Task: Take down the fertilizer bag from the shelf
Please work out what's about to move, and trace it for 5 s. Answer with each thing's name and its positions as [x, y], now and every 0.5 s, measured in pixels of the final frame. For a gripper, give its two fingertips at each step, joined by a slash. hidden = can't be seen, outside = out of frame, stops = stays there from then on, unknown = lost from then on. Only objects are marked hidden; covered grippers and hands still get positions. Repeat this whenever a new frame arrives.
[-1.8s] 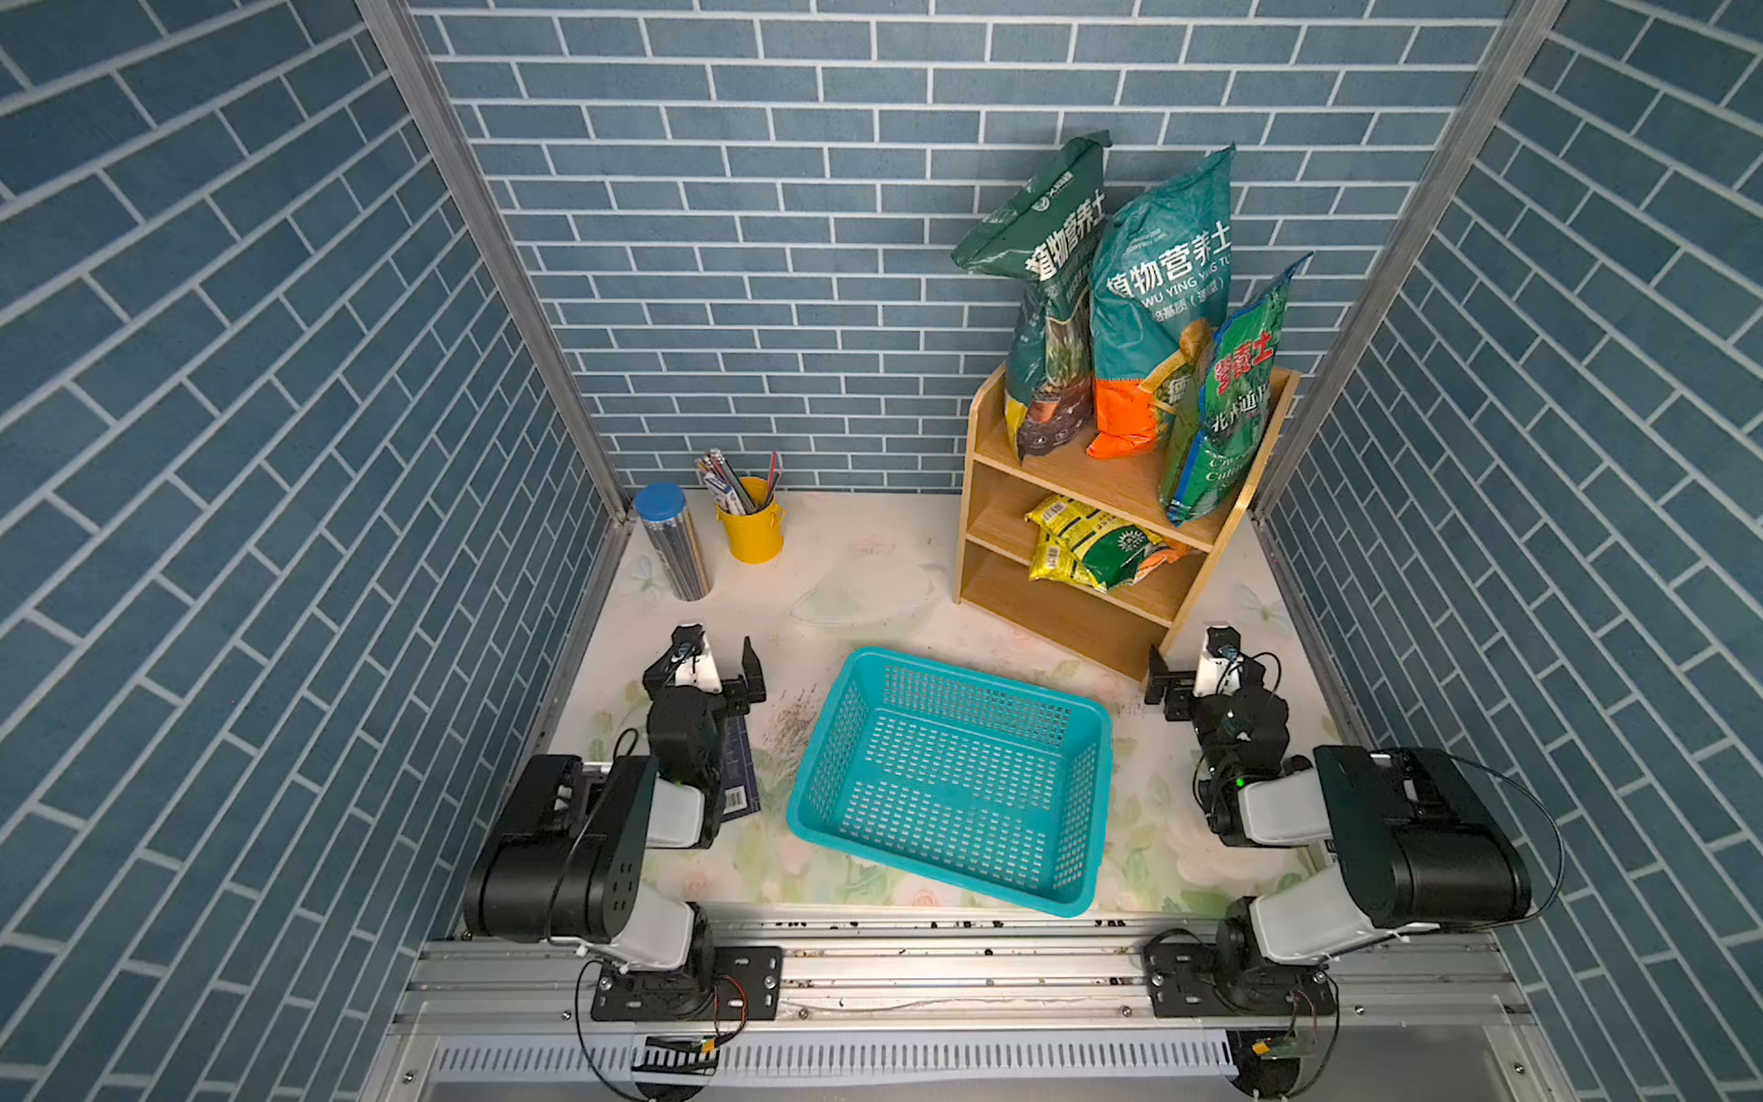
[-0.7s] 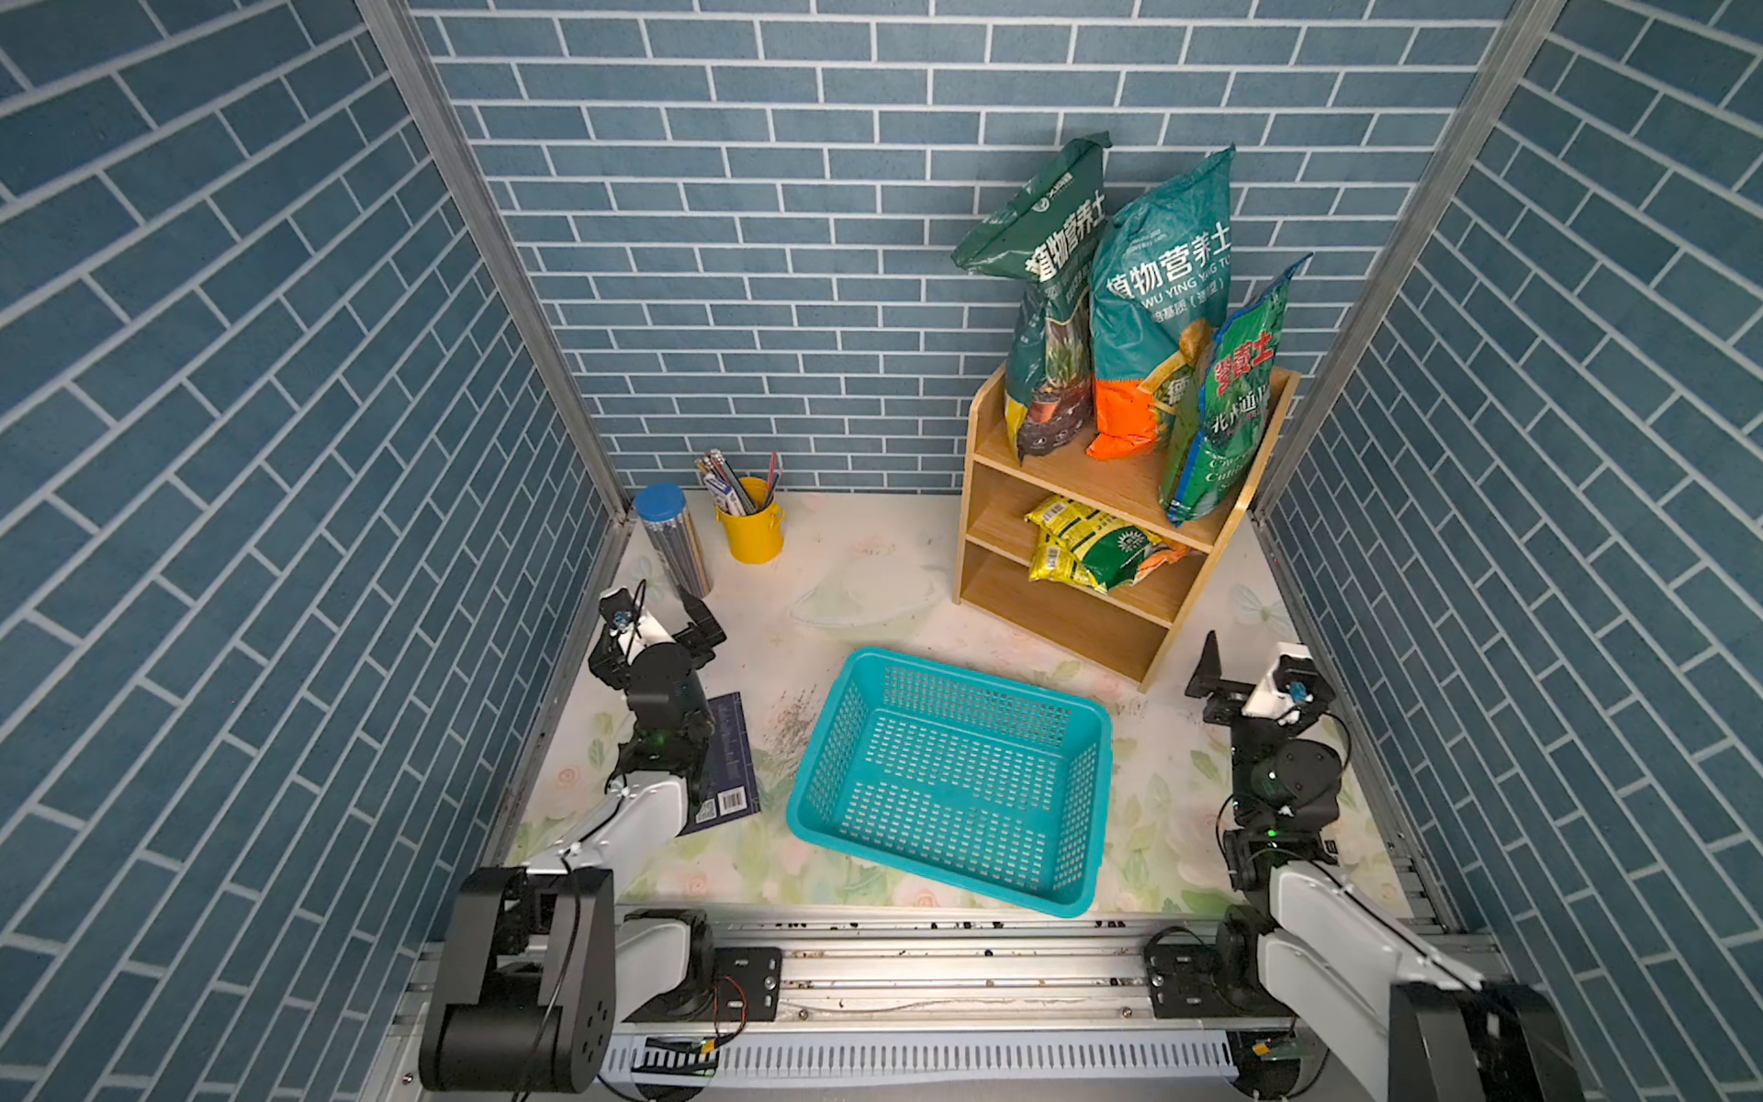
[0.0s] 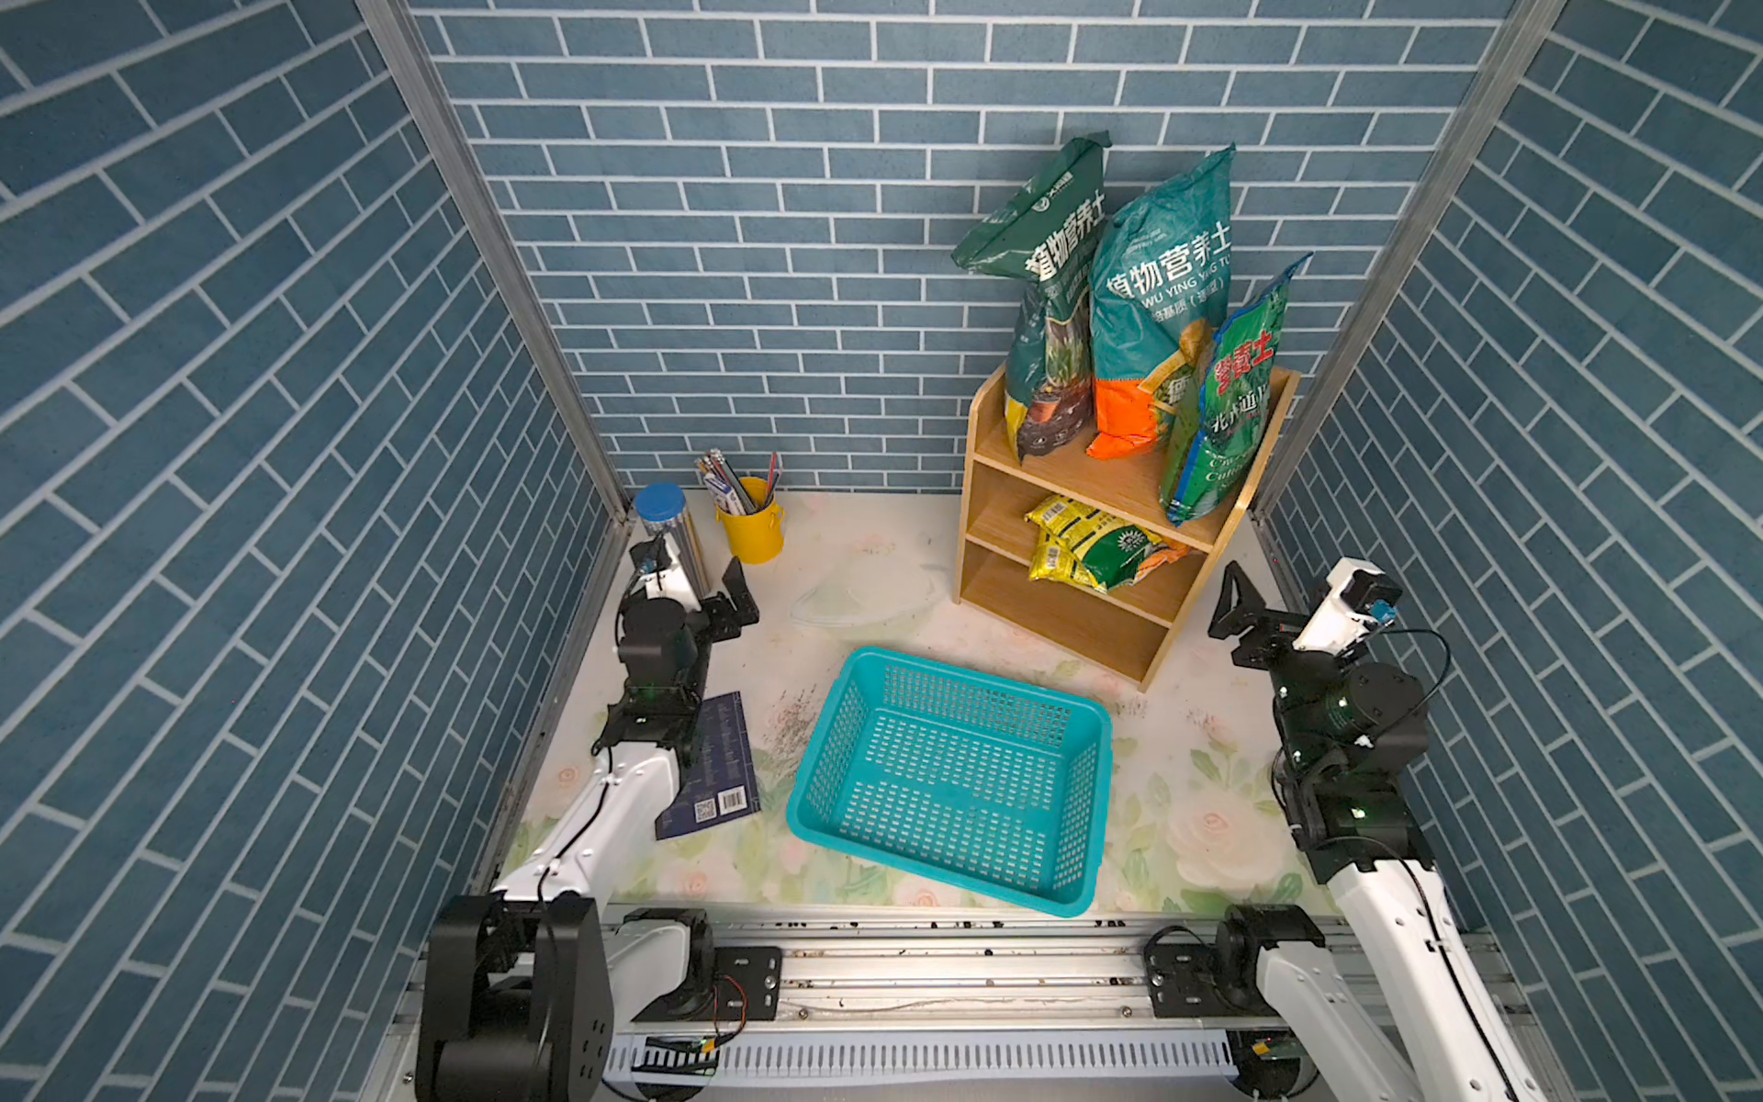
small green bag with red lettering: [1229, 402] [1229, 402] [1227, 402] [1209, 417] [1168, 454] [1102, 510] [1019, 580] [937, 650] [896, 677] [863, 705] [843, 718]
left gripper: [675, 562]/[736, 559] [694, 587]/[749, 579] [744, 563]/[779, 566] [773, 549]/[795, 559] stops
right gripper: [1231, 562]/[1317, 579] [1218, 466]/[1306, 479] [1183, 417]/[1266, 421] [1155, 399]/[1223, 397] [1137, 427]/[1174, 426] [1085, 493]/[1108, 491] [1011, 586]/[1032, 580] [937, 678]/[956, 669] [894, 703]/[913, 691] [837, 729]/[862, 712] [786, 744]/[826, 714]

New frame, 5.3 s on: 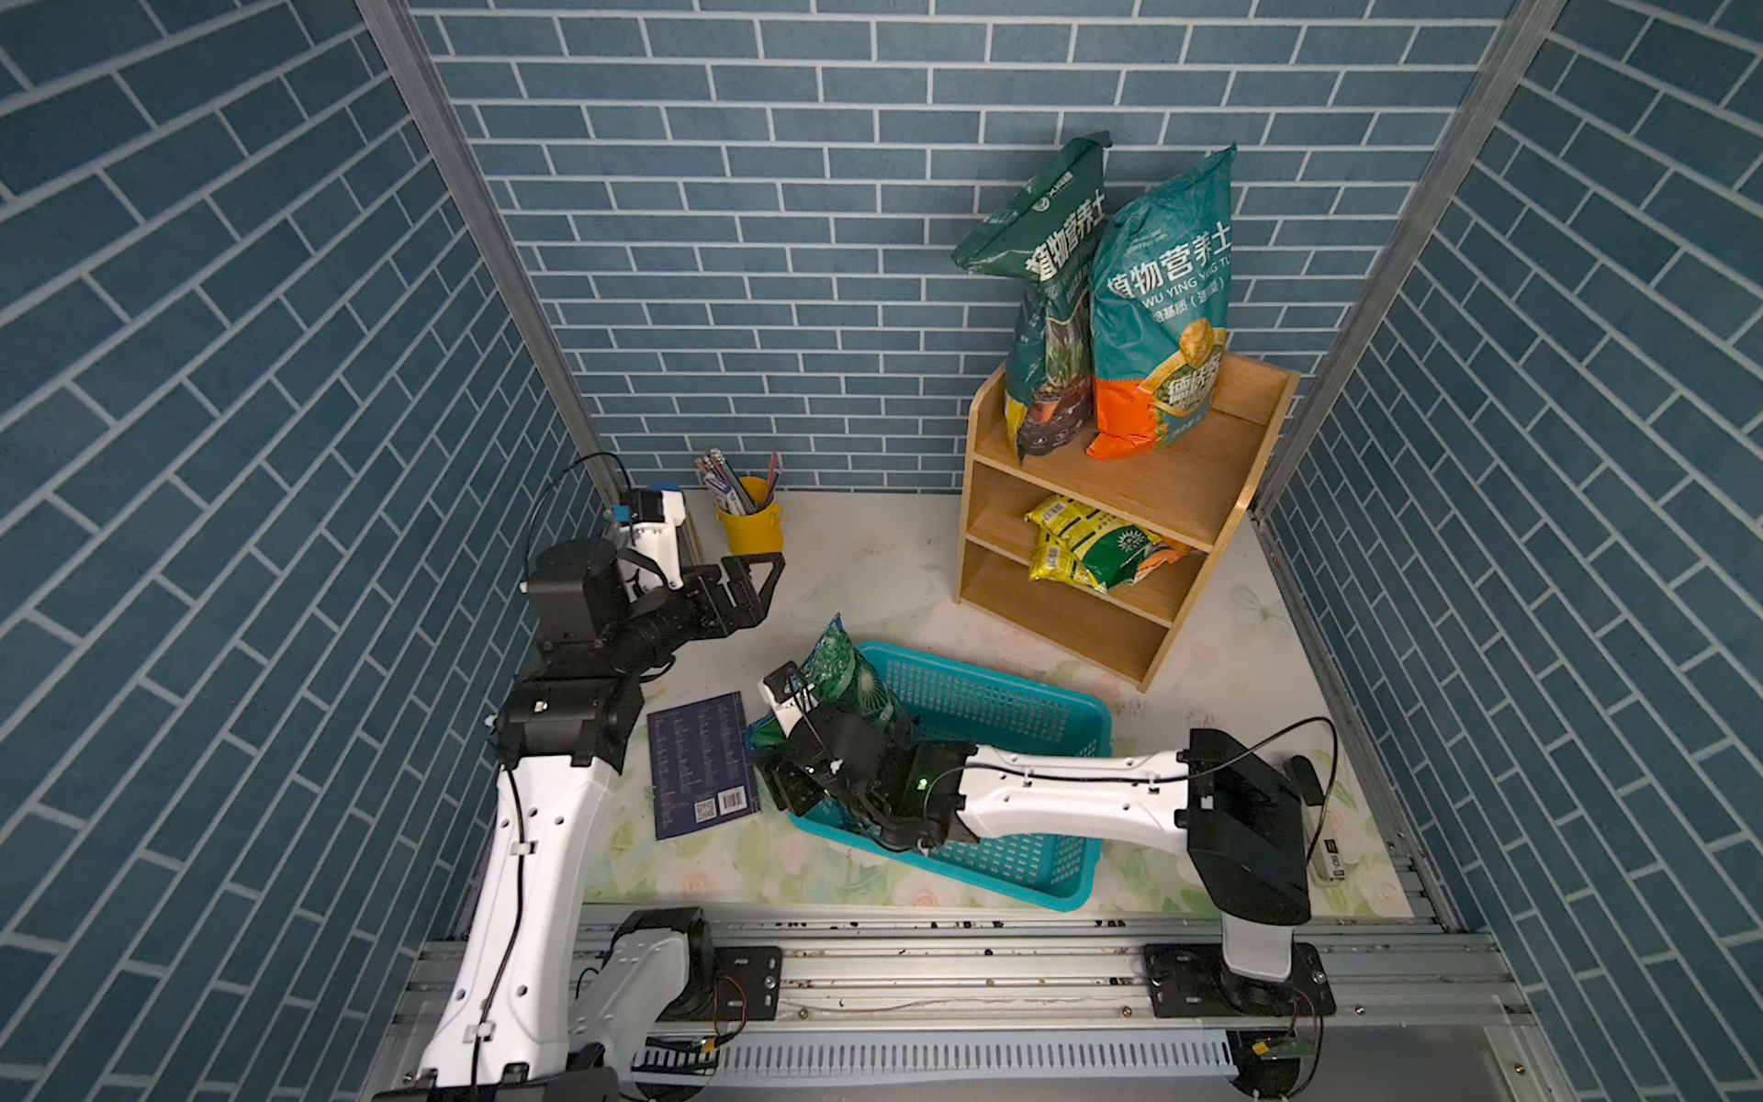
teal and orange fertilizer bag: [1160, 306] [1160, 306] [1160, 306] [1160, 306] [1160, 306] [1160, 306] [1185, 307] [1185, 339] [1171, 397] [1063, 463] [950, 645]
right gripper: [758, 758]/[810, 714] [822, 634]/[895, 605] [987, 433]/[1078, 431] [1084, 363]/[1165, 358] [1067, 337]/[1138, 333] [1069, 310]/[1133, 313] [1095, 334]/[1126, 332] [1113, 383]/[1141, 381] [1124, 452]/[1151, 449] [1027, 565]/[1055, 557] [975, 650]/[1000, 636]

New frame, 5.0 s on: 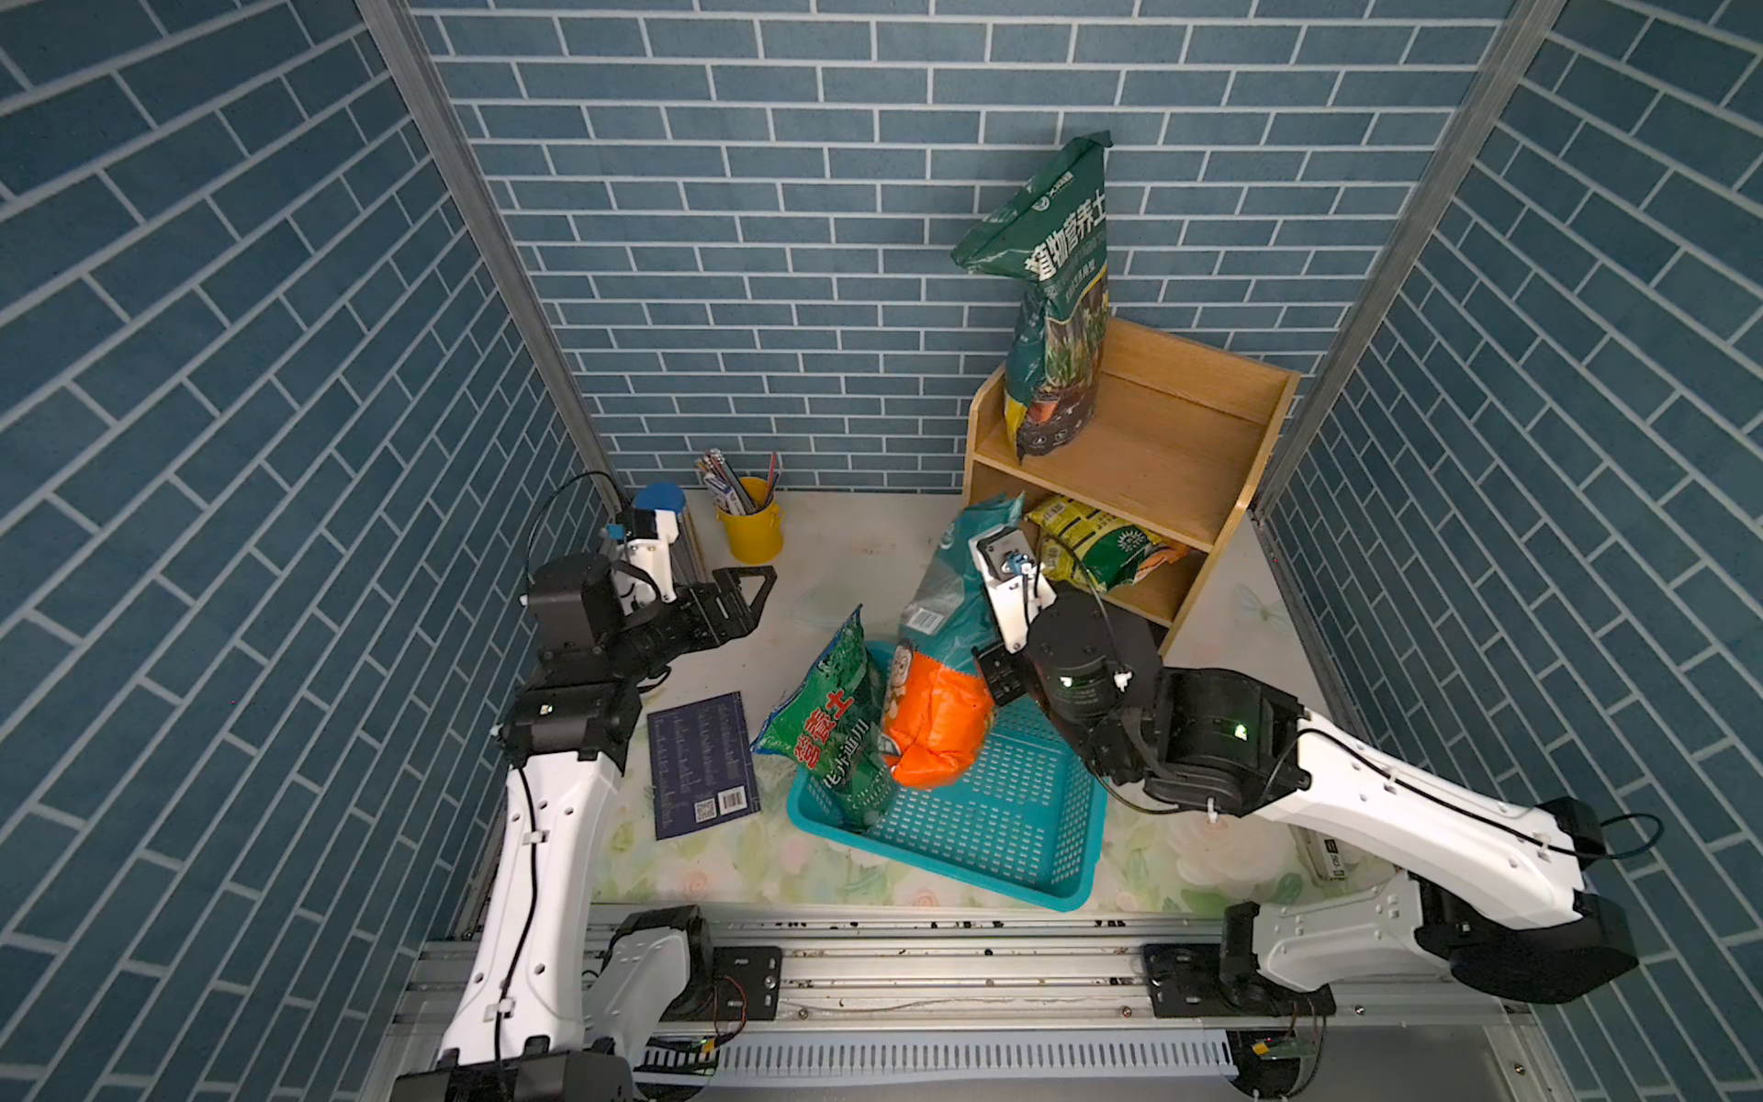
small green bag with red lettering: [840, 725] [839, 725] [835, 725] [835, 725] [833, 726] [831, 728] [829, 730] [829, 730] [820, 732] [802, 736] [802, 736]
teal and orange fertilizer bag: [950, 645] [961, 662] [937, 675] [937, 665] [926, 689] [922, 705] [920, 711] [923, 711] [910, 711] [892, 712] [895, 714]
right gripper: [975, 650]/[1000, 636] [950, 689]/[972, 675] [934, 696]/[956, 683] [910, 696]/[932, 682] [882, 737]/[915, 710] [882, 750]/[933, 714] [925, 716]/[985, 690] [1027, 675]/[1041, 680] [979, 705]/[996, 702] [951, 670]/[986, 665] [961, 549]/[1028, 546]

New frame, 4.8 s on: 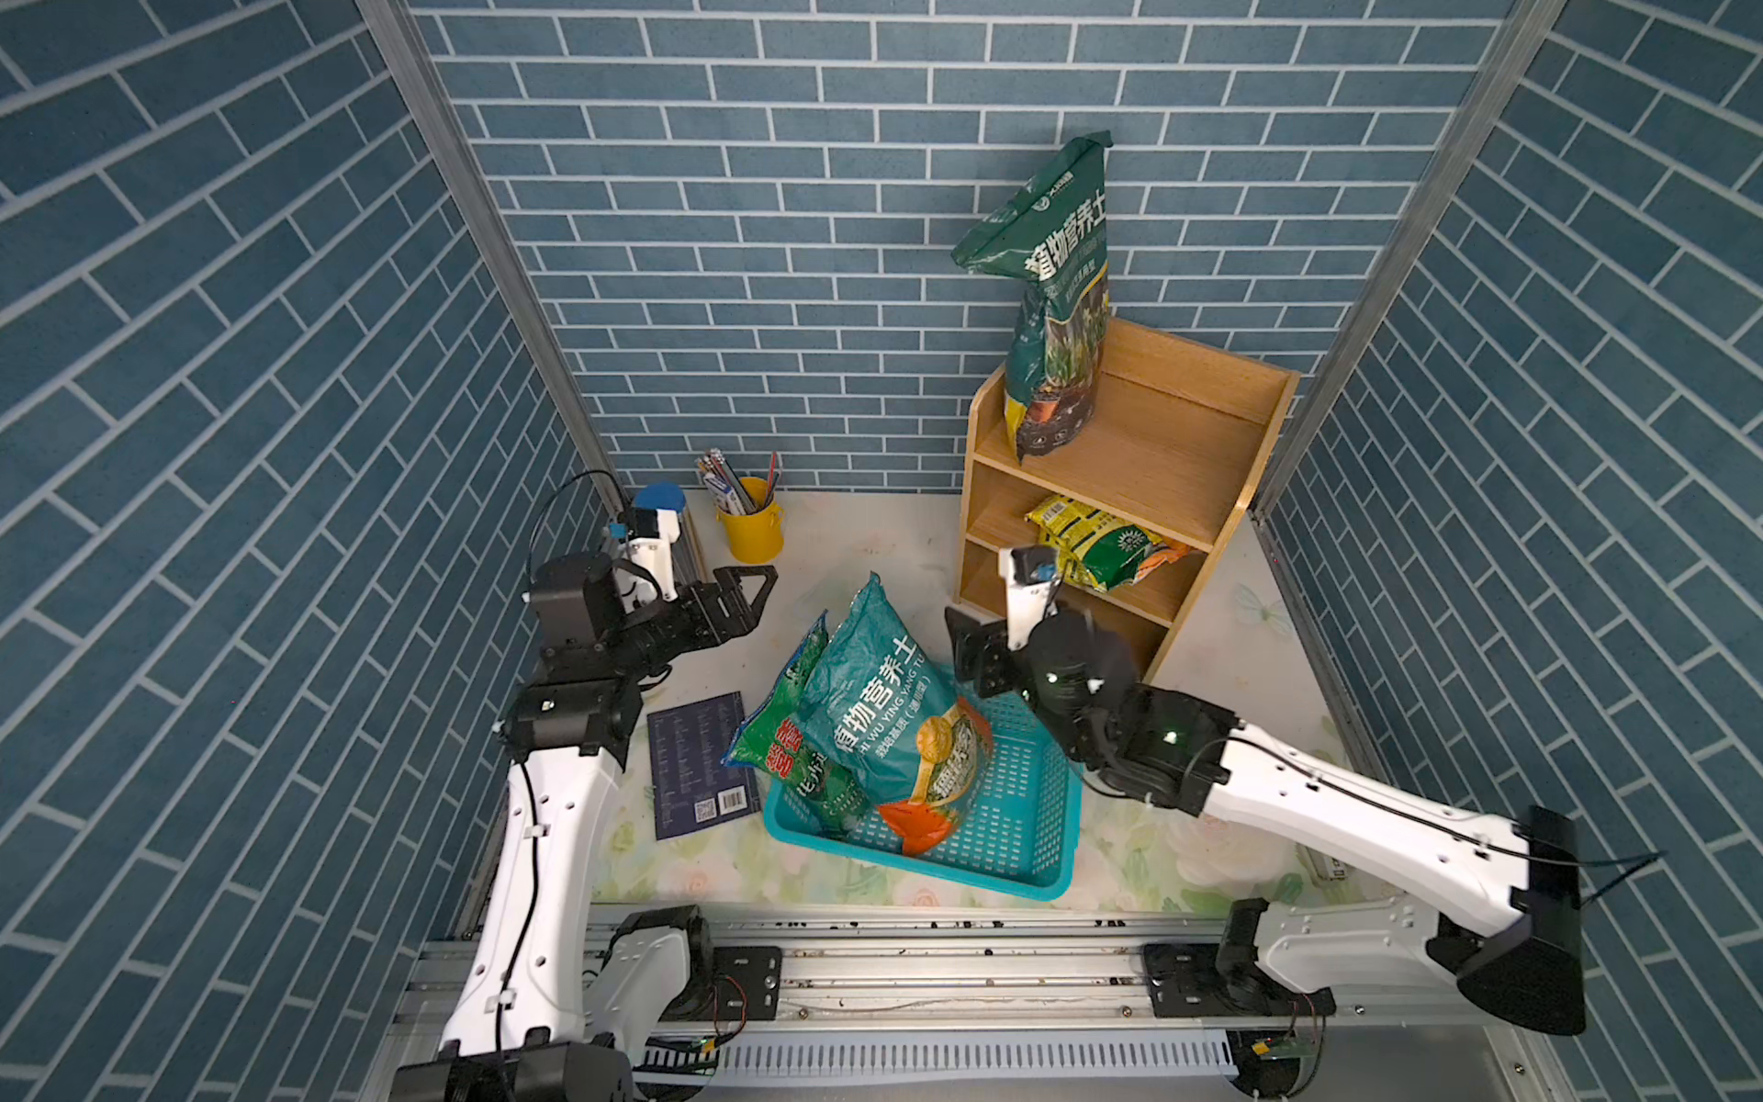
dark green fertilizer bag: [1050, 292] [1050, 292] [1050, 292] [1044, 295] [1052, 322] [1058, 504] [978, 639] [999, 637] [1006, 668] [992, 669] [975, 658]
left gripper: [758, 565]/[777, 573] [757, 565]/[777, 573] [755, 565]/[775, 571] [755, 565]/[774, 570] [758, 565]/[777, 573] [760, 573]/[780, 581] [763, 592]/[782, 601] [786, 604]/[808, 617] stops
right gripper: [948, 609]/[1014, 606] [987, 437]/[1056, 434] [995, 374]/[1063, 371] [1025, 366]/[1055, 361] [1050, 394]/[1074, 388] [1088, 534]/[1113, 523] [1014, 664]/[1039, 650] [1034, 673]/[1057, 659] [1037, 704]/[1059, 691] [1011, 719]/[1033, 707] [995, 711]/[1019, 702]

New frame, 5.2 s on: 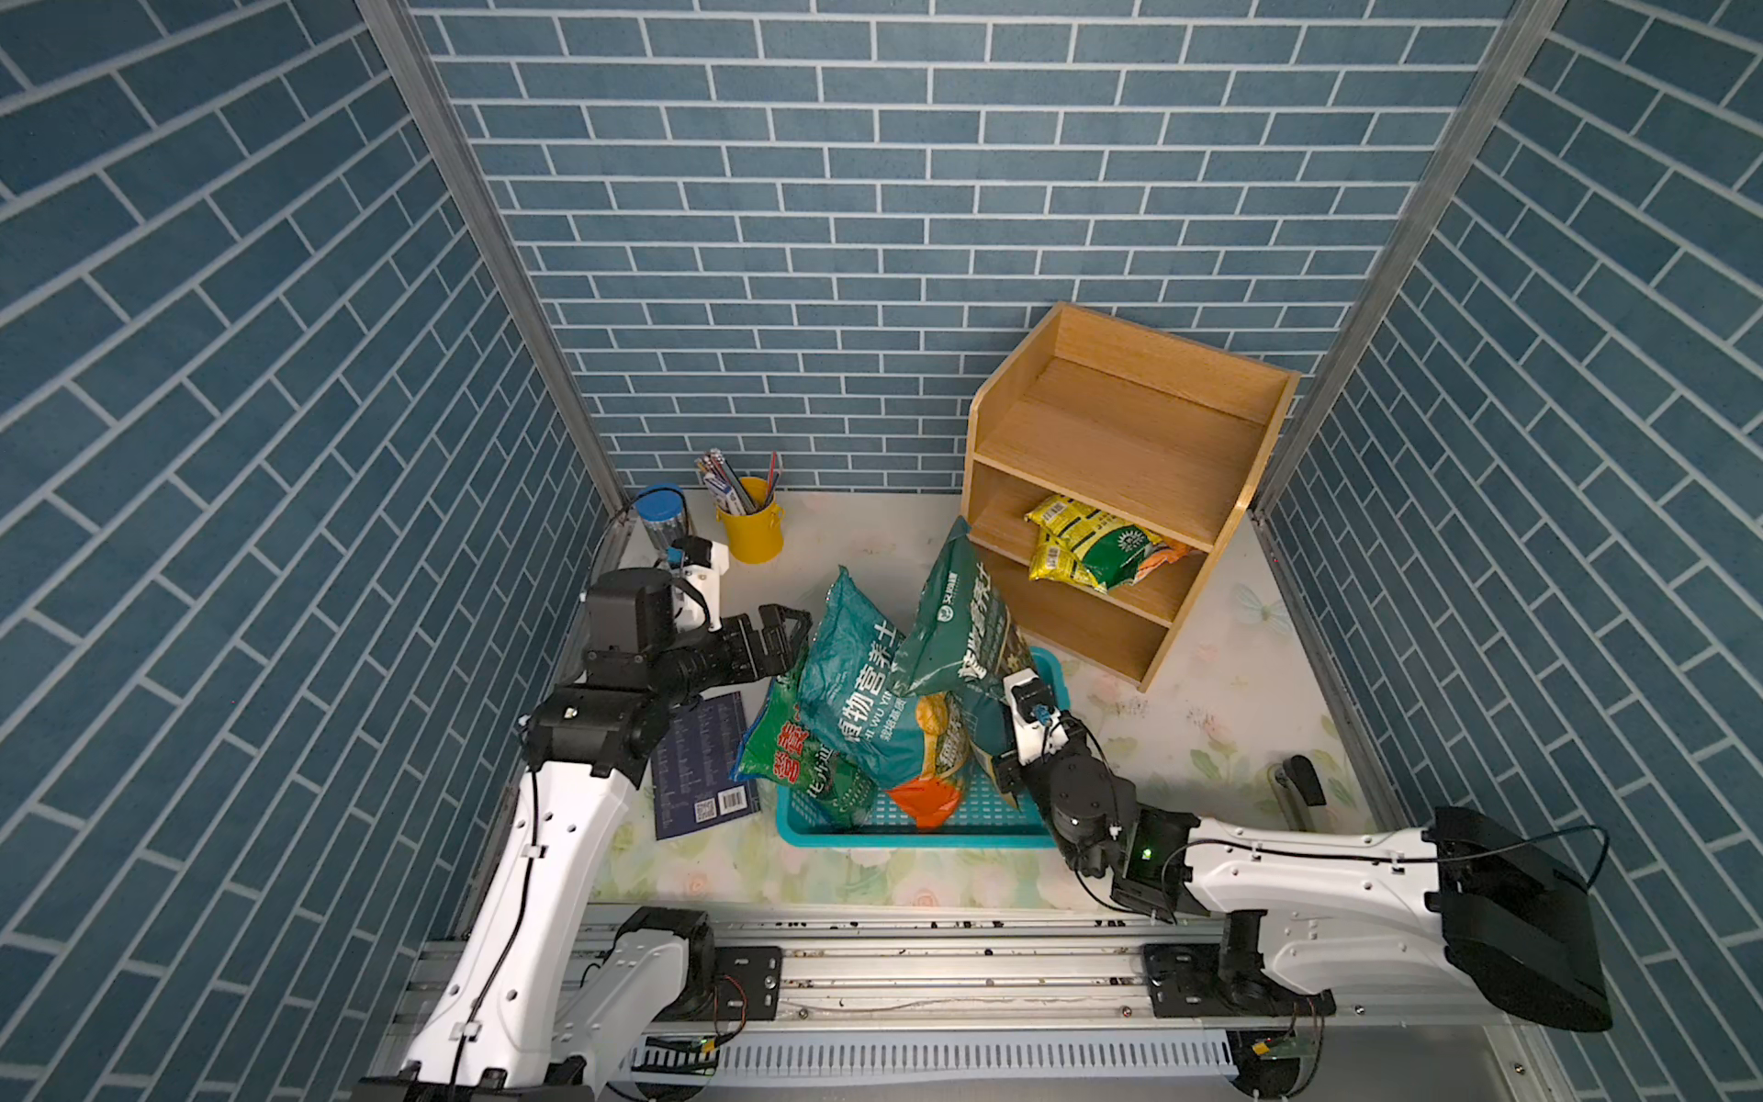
right gripper: [992, 708]/[1017, 700] [981, 711]/[1008, 703] [963, 724]/[1011, 708] [962, 710]/[1022, 690] [1004, 658]/[1058, 636] [1046, 607]/[1093, 583] [1077, 614]/[1103, 614] [1111, 597]/[1106, 625] [1127, 562]/[1113, 590] [1133, 551]/[1114, 577] [1137, 540]/[1121, 567]

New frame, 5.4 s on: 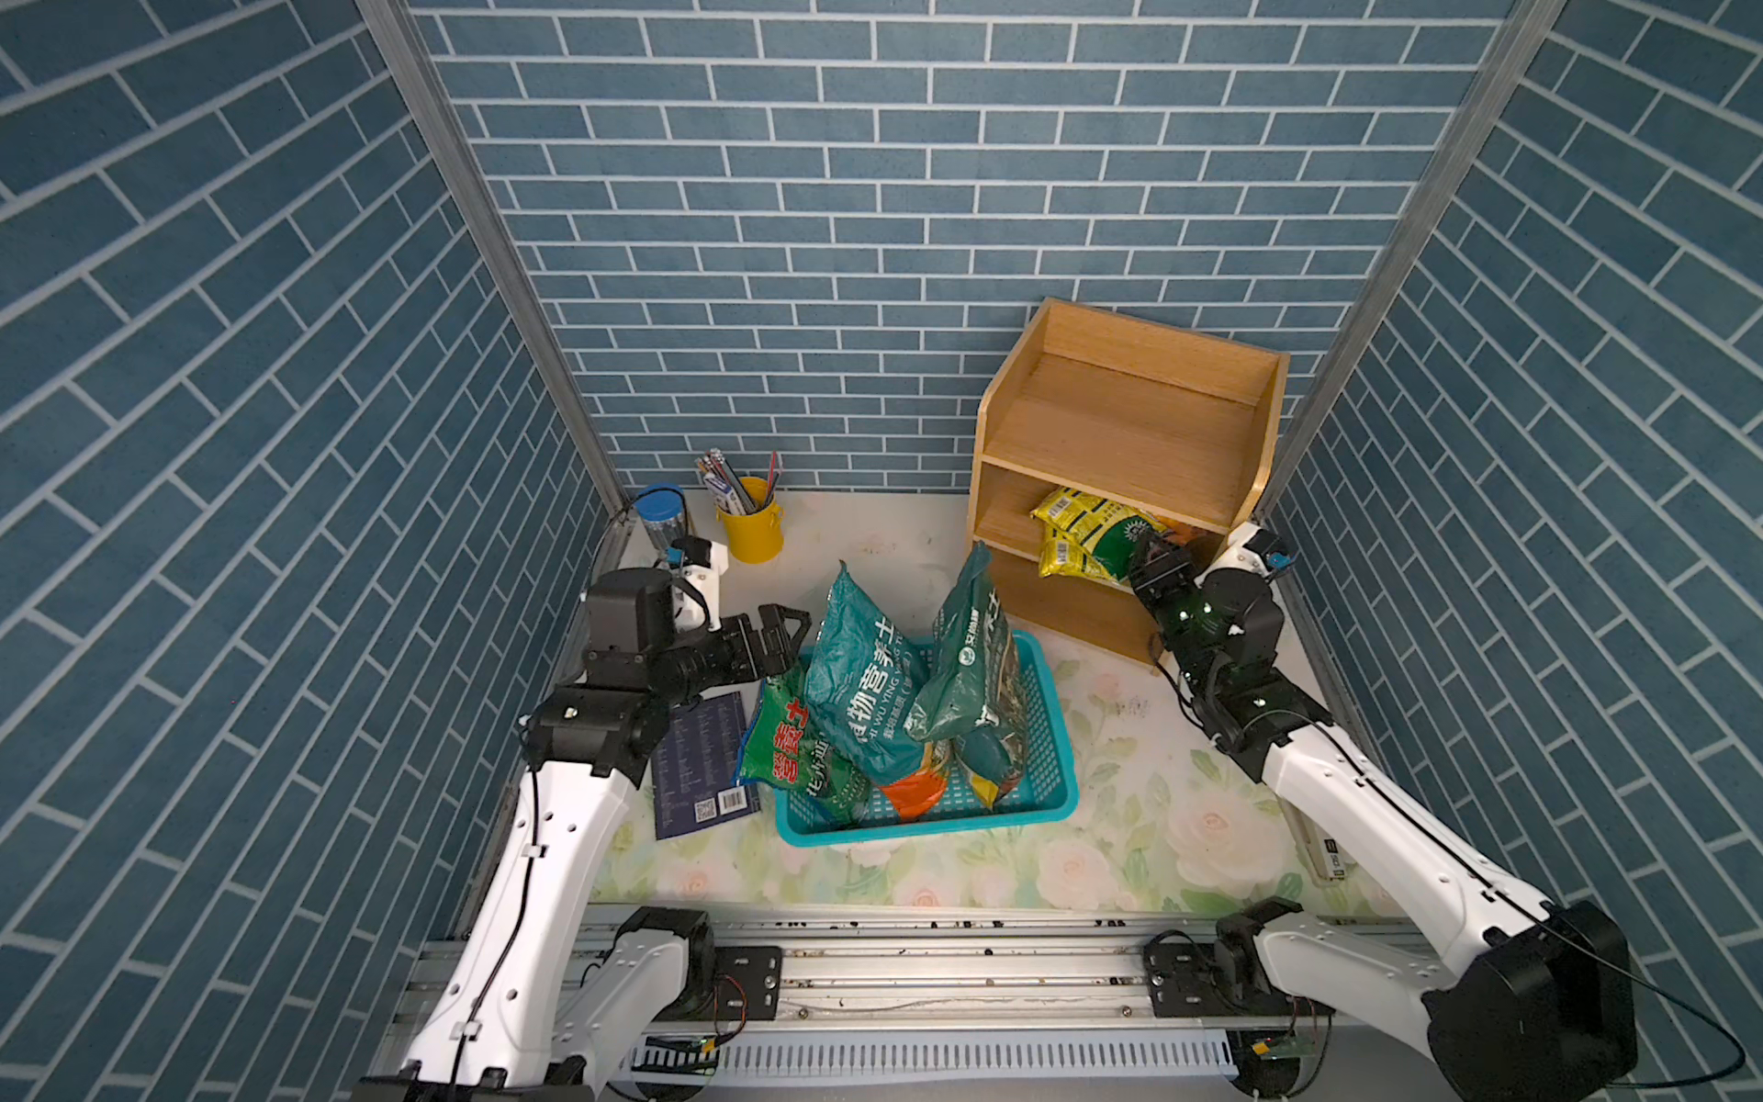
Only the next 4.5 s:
yellow and green packet: [1083, 523] [1083, 523] [1083, 523] [1083, 523] [1085, 521] [1085, 521] [1088, 518] [1082, 520] [1055, 534] [1041, 545]

